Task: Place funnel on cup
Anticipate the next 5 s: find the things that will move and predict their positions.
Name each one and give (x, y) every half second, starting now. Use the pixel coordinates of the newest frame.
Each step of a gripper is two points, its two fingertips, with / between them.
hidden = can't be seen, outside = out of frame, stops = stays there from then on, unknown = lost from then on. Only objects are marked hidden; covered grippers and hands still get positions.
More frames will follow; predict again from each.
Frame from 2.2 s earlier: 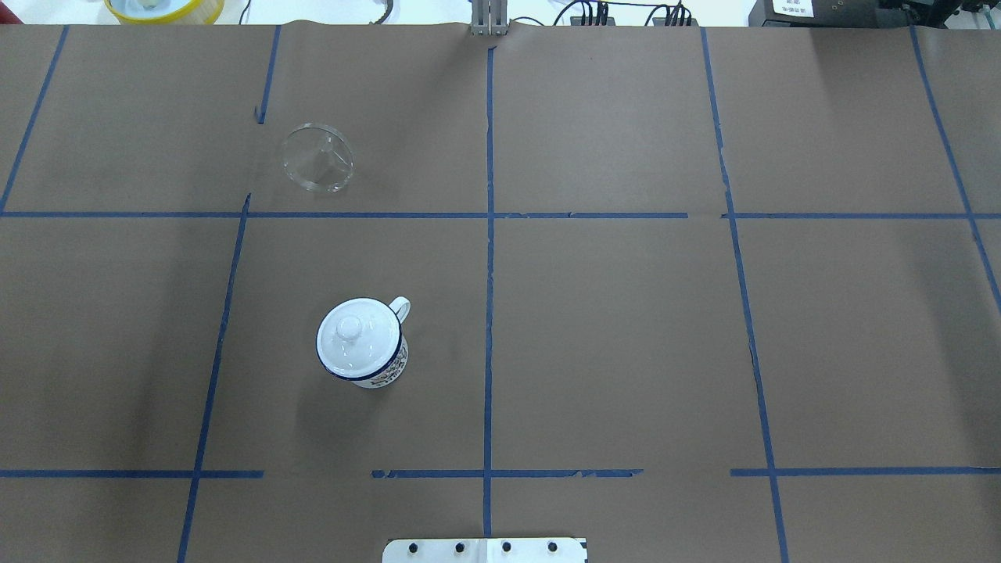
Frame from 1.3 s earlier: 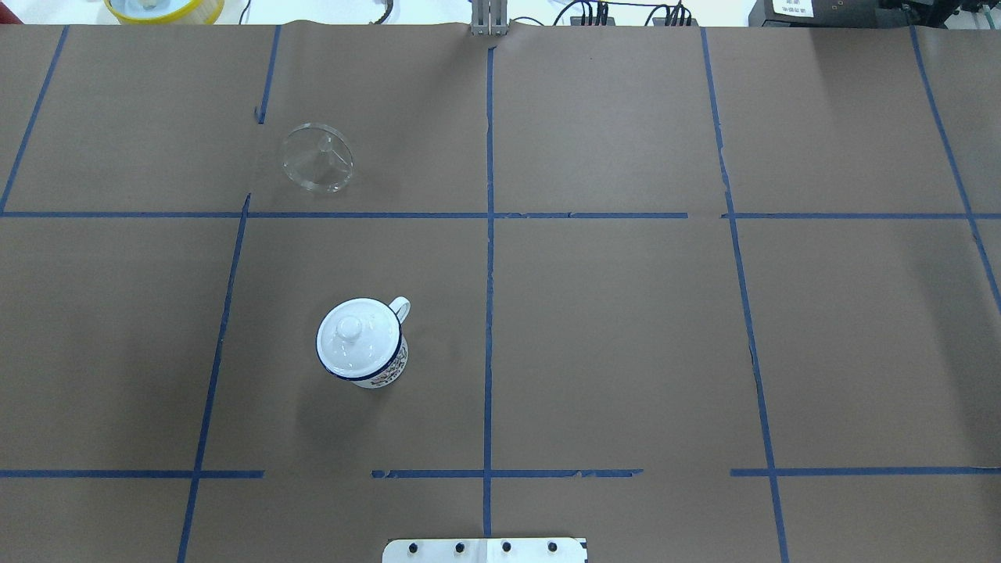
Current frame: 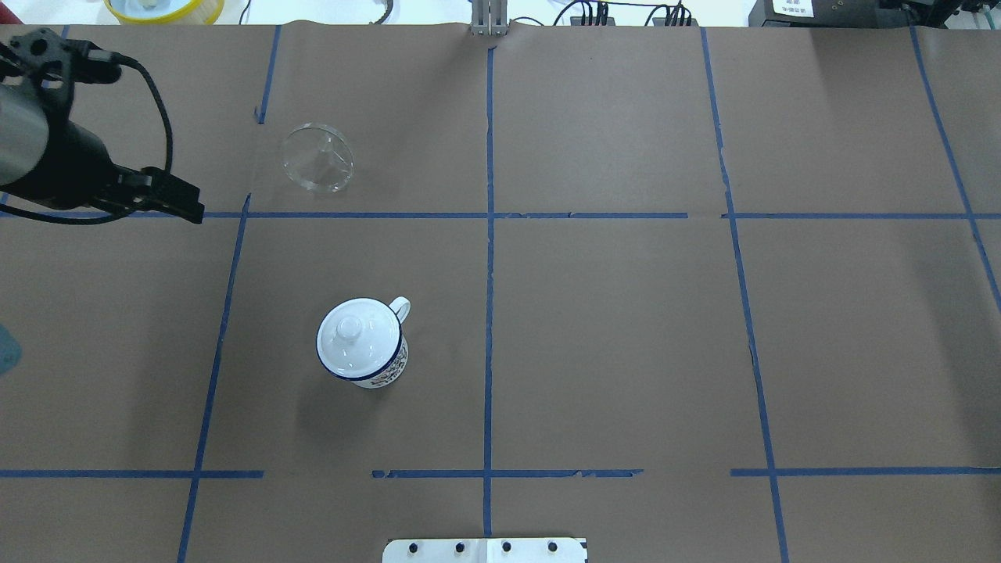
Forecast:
white round lid with knob: (358, 338) (358, 338) (358, 338) (358, 338) (358, 338) (358, 338) (358, 338) (327, 319) (294, 300) (272, 289) (267, 291)
robot's left gripper: (126, 207)/(198, 214) (227, 268)/(294, 274) (283, 316)/(351, 317) (314, 325)/(373, 324) (329, 327)/(366, 326) (330, 328)/(367, 327) (341, 327)/(366, 327) (309, 306)/(336, 305) (260, 281)/(286, 282) (251, 281)/(275, 281) (248, 286)/(271, 286)

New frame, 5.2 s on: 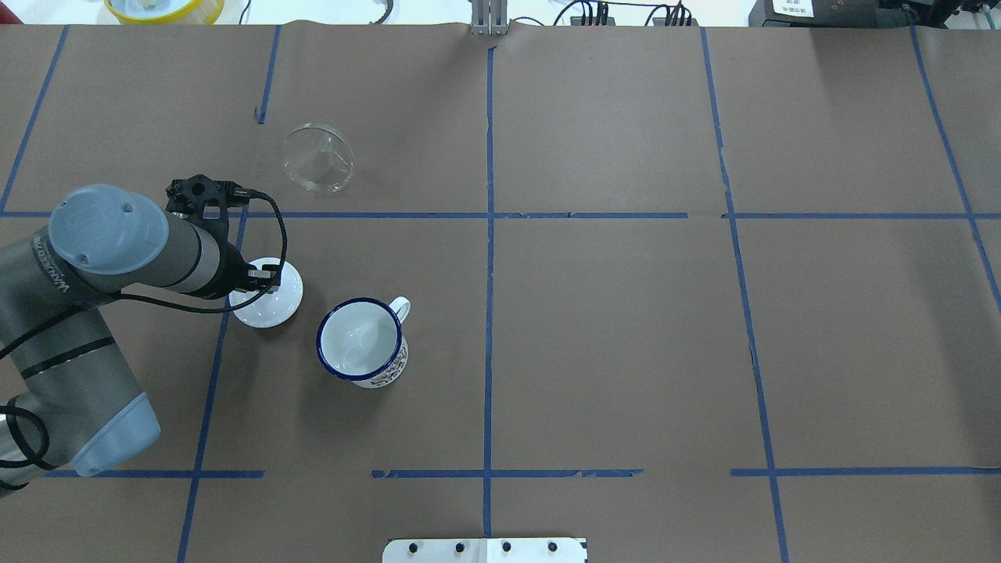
clear glass funnel: (318, 158) (318, 158) (318, 158) (318, 158) (318, 158) (318, 158) (315, 162) (310, 153) (303, 145) (293, 139) (299, 213)
robot's left gripper: (248, 286)/(271, 287) (237, 285)/(283, 287) (232, 245)/(292, 240) (274, 207)/(324, 173) (322, 183)/(348, 133) (328, 178)/(349, 128) (326, 163)/(339, 133) (326, 130)/(327, 127) (324, 98)/(325, 96) (302, 123)/(305, 120) (306, 193)/(309, 191)

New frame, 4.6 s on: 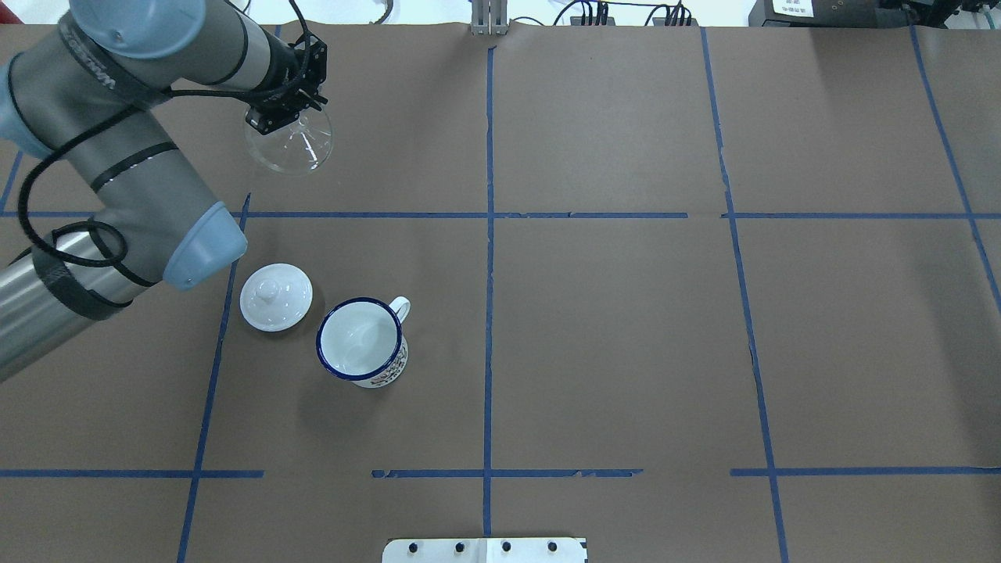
clear glass funnel: (291, 138) (301, 233) (316, 310) (341, 339) (350, 345) (354, 340) stops
robot's left gripper: (294, 135)/(297, 133) (319, 215)/(322, 213) (364, 290)/(367, 288) (384, 320)/(387, 318) (389, 330)/(398, 326) (361, 327)/(416, 303) (315, 241)/(385, 222) (183, 115)/(253, 119) outside/(34, 90) outside outside

